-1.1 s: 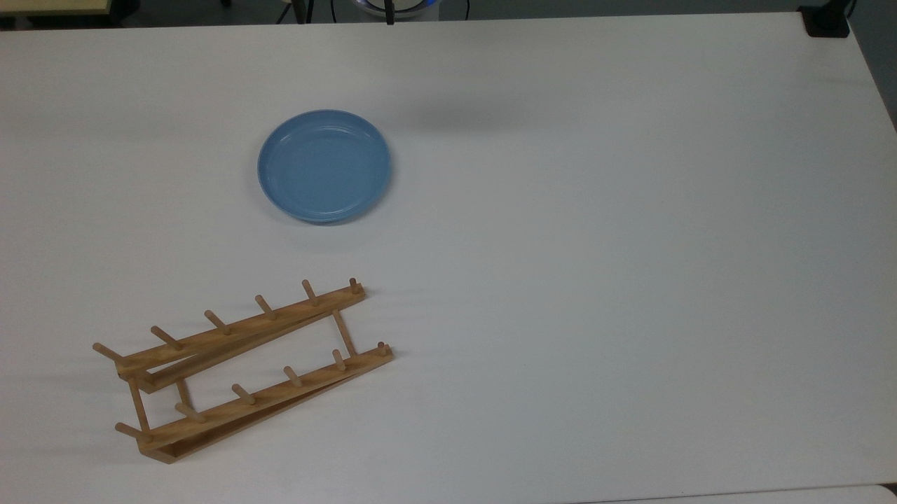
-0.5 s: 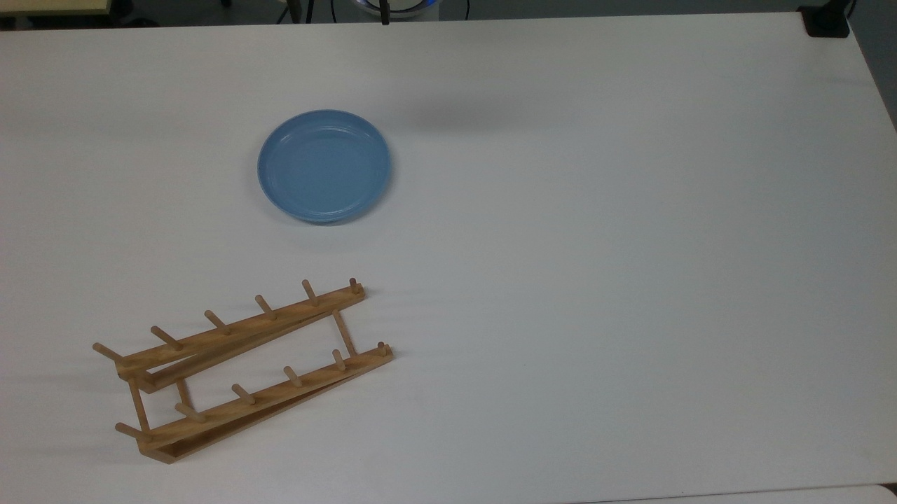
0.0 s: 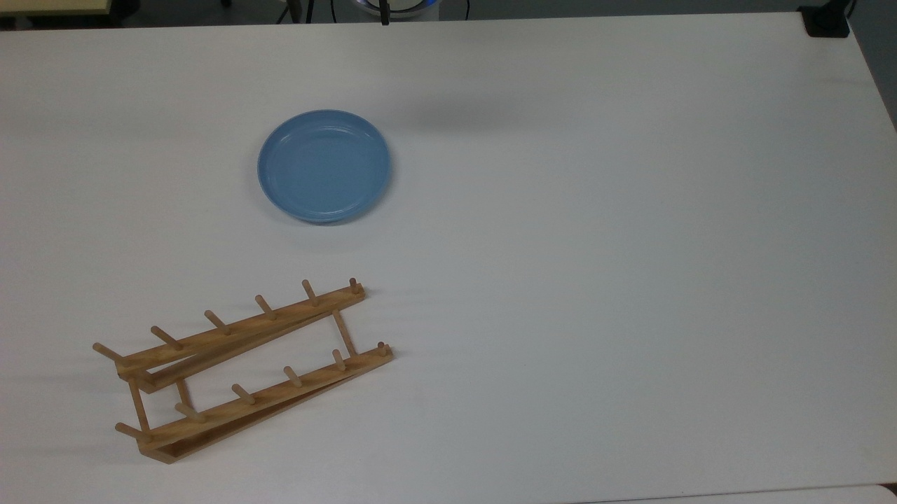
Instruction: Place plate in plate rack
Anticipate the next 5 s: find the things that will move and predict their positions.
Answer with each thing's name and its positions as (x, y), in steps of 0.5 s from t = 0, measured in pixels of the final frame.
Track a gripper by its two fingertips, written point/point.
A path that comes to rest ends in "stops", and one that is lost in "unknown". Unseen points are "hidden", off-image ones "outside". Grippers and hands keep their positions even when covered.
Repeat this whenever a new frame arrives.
blue plate: (324, 167) (324, 167) (324, 167) (324, 167) (324, 167) (324, 167) (322, 175) (315, 180) (278, 174) (203, 176) (150, 218)
gripper: (301, 19)/(383, 22) (256, 20)/(339, 15) (188, 58)/(265, 55) (198, 112)/(266, 110) (214, 162)/(276, 159) (229, 176)/(276, 175) (255, 180)/(260, 180) (250, 183)/(255, 184) (203, 153)/(207, 153) (99, 130)/(105, 131) (54, 156)/(59, 158)

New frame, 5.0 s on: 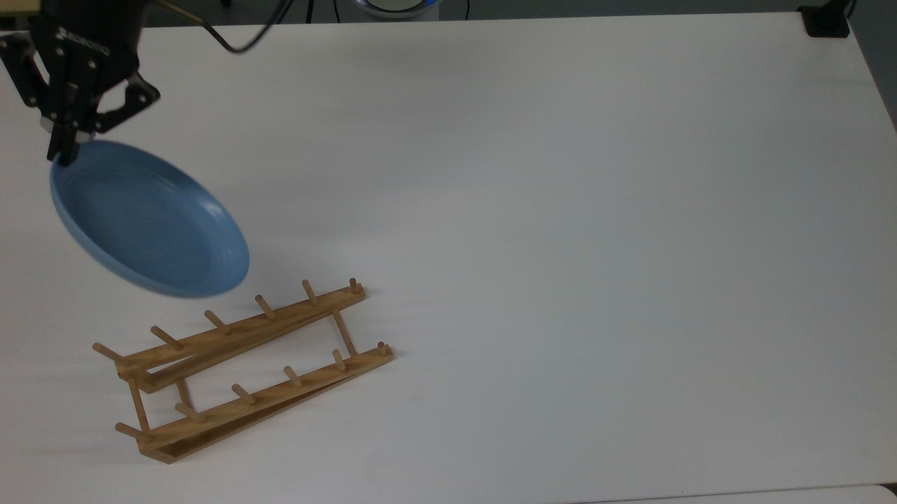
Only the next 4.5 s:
blue plate: (150, 218) (163, 267) (184, 299) (210, 318) (222, 329) (240, 342) stops
gripper: (54, 156)/(59, 158) (81, 195)/(86, 198) (112, 227)/(117, 231) (141, 249)/(145, 252) (151, 260)/(157, 263) (136, 246)/(183, 275) (140, 212)/(219, 265) (219, 149)/(269, 199) (337, 52)/(373, 101) (355, 13)/(417, 48)

